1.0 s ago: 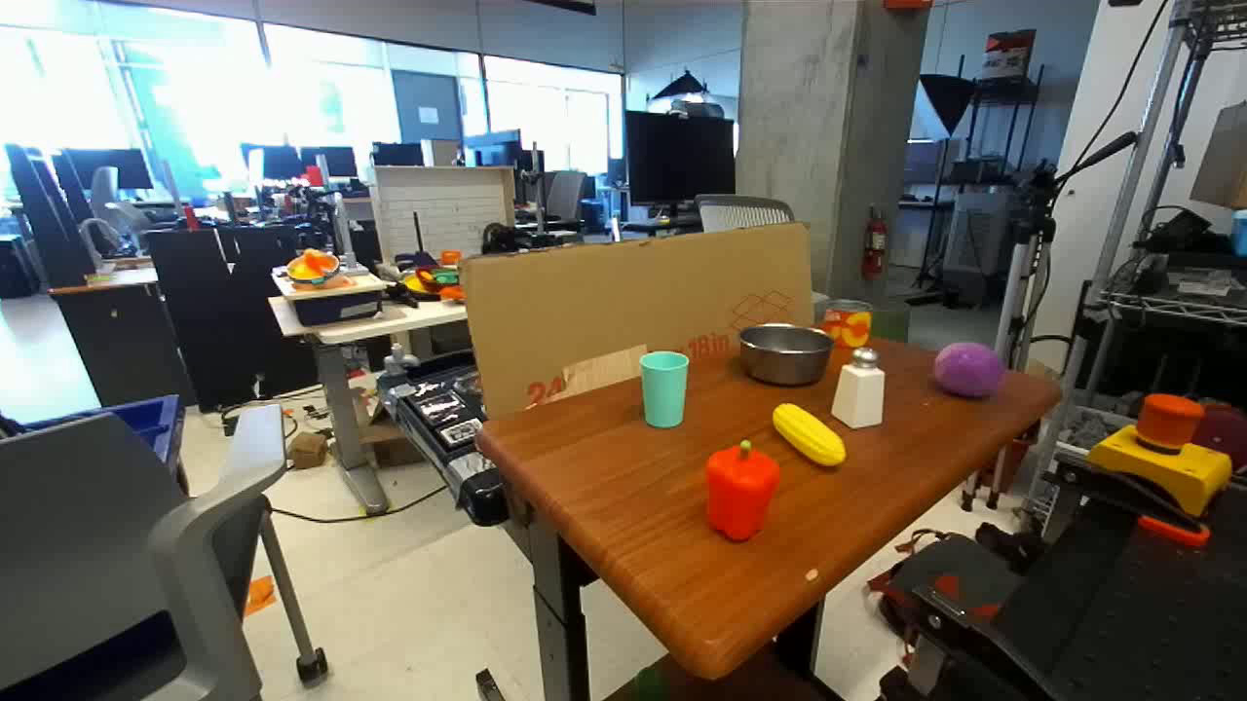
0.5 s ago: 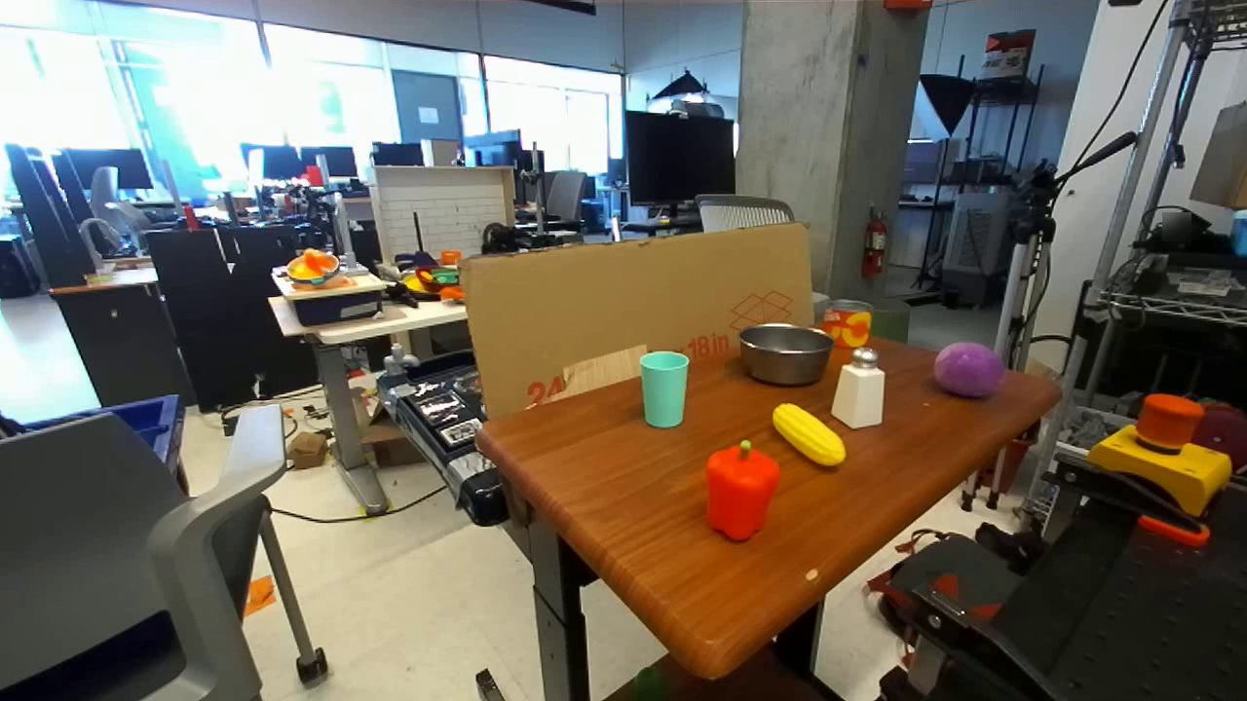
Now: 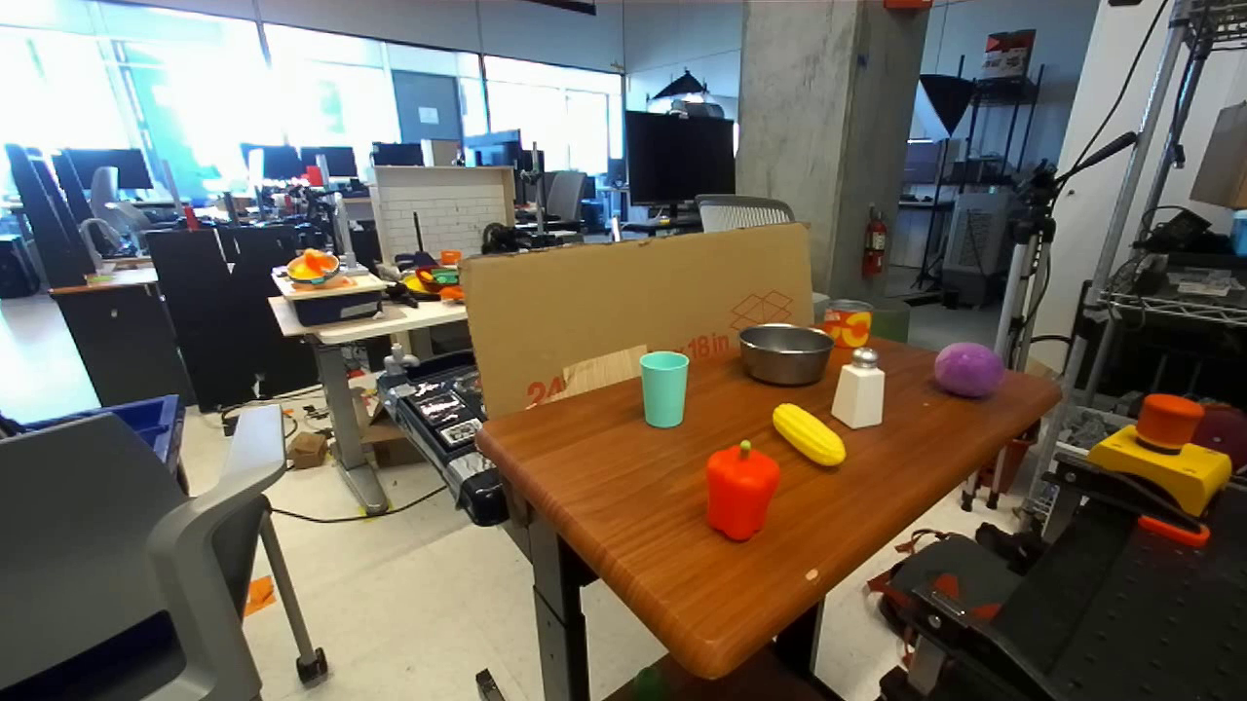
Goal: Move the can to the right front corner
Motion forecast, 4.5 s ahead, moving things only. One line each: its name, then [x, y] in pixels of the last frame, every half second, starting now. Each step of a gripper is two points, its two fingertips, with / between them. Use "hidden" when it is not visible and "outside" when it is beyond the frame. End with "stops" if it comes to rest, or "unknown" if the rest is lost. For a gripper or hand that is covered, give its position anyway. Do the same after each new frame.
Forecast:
orange labeled can: [848, 325] [848, 325] [848, 325] [848, 325] [848, 325] [848, 325] [848, 325] [852, 327] [934, 339] [990, 349]
black robot gripper: outside outside [908, 78]/[966, 97] [873, 129]/[931, 139] [842, 199]/[901, 194] [832, 253]/[887, 239] [824, 288]/[875, 269] [825, 317]/[872, 293] [893, 348]/[936, 315] [928, 359]/[974, 321]

